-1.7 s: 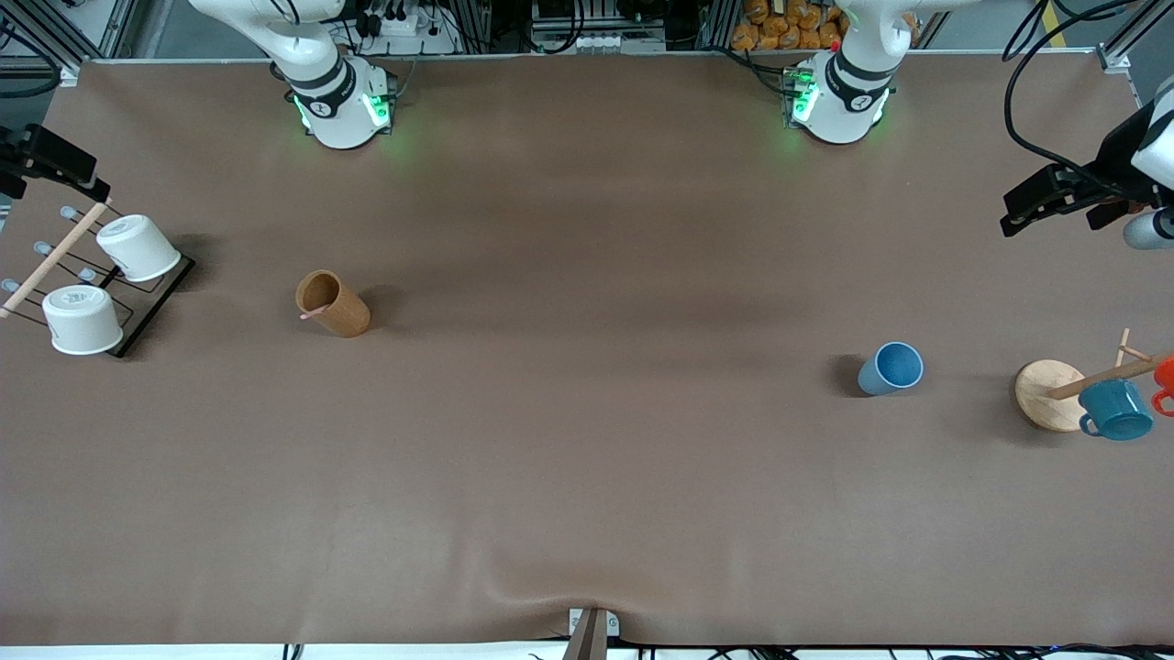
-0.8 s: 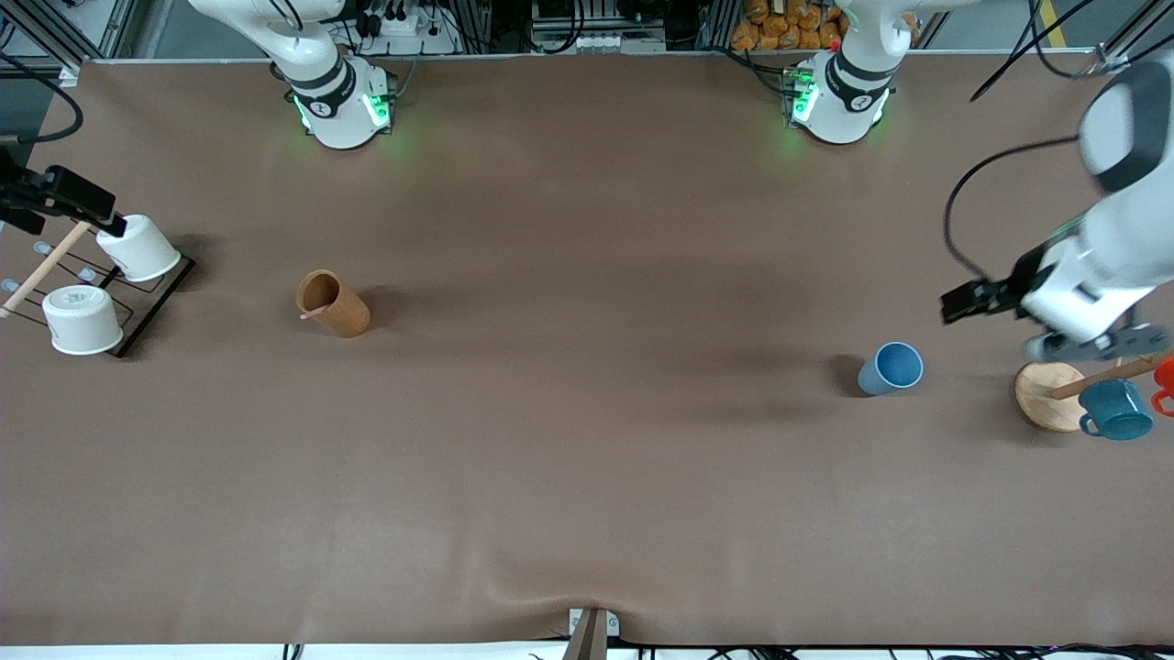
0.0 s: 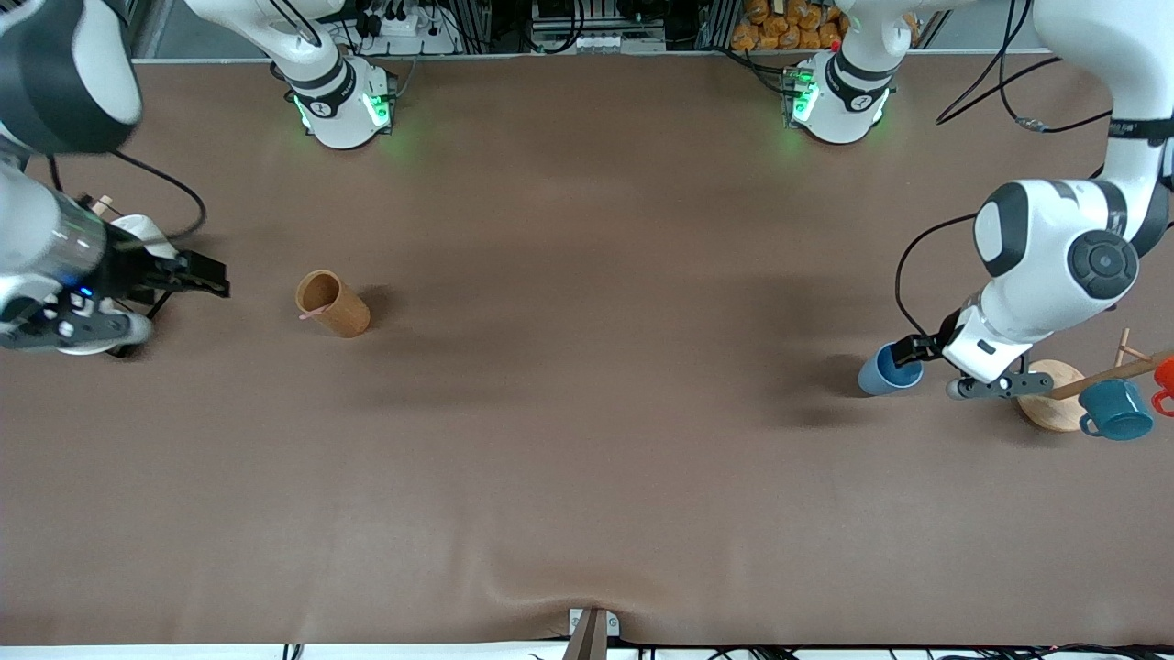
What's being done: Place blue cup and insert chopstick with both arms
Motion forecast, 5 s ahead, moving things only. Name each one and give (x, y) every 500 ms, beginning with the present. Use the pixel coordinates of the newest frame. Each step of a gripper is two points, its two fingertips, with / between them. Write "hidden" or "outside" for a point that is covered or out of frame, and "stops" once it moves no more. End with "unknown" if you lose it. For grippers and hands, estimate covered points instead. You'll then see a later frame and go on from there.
blue cup: (892, 368) (887, 369) (883, 370) (822, 372) (686, 344) (610, 310) (607, 302) stops
pink chopstick: (323, 312) (323, 312) (323, 312) (323, 312) (323, 312) (323, 312) (308, 305) (293, 298) (375, 308) (483, 323) (551, 307)
robot's left gripper: (899, 364)/(950, 360) (895, 371)/(935, 368) (897, 373)/(906, 372) (838, 379)/(840, 379) (699, 348)/(702, 349) (627, 315)/(630, 315) (612, 307)/(625, 308) (627, 305)/(679, 305) (741, 320)/(804, 307) (876, 301)/(947, 293) (964, 250)/(1044, 248)
robot's right gripper: (158, 298)/(226, 291) (236, 328)/(296, 319) (268, 319)/(323, 311) (278, 312)/(331, 306) (295, 311)/(323, 308) (306, 312)/(311, 311) (283, 297)/(289, 296) (253, 292)/(259, 291) (326, 306)/(332, 305) (464, 312)/(470, 309) (539, 287)/(545, 285)

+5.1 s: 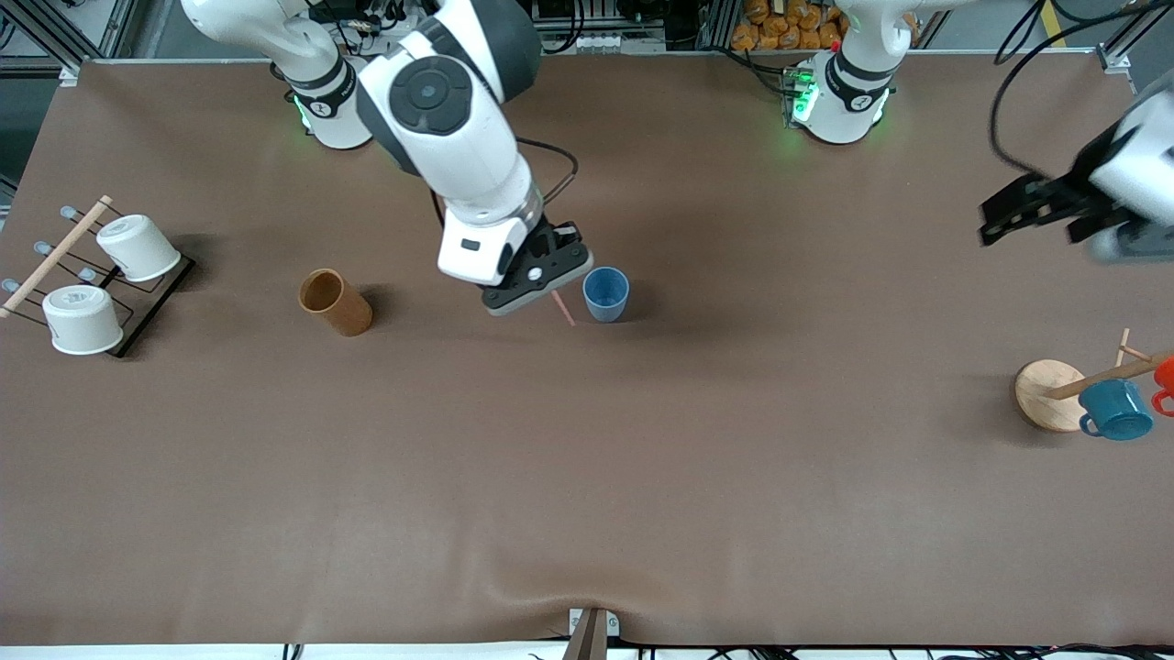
pink chopstick: (561, 304) (606, 260) (611, 259) (608, 267) (606, 284) (605, 296) (604, 304) stops
robot's left gripper: (984, 240)/(1064, 237) (1023, 199)/(1103, 195) (1026, 179)/(1105, 174) (1015, 183)/(1094, 178) (995, 197)/(1072, 194) (999, 200)/(1077, 196) stops
robot's right gripper: (546, 286)/(552, 283) (597, 240)/(603, 238) (604, 232)/(610, 230) (600, 239)/(606, 237) (595, 255)/(600, 253) (603, 273)/(608, 271) (592, 279)/(618, 269) (556, 241)/(613, 221) (394, 270)/(463, 265) (159, 274)/(232, 270) (14, 235)/(94, 228)

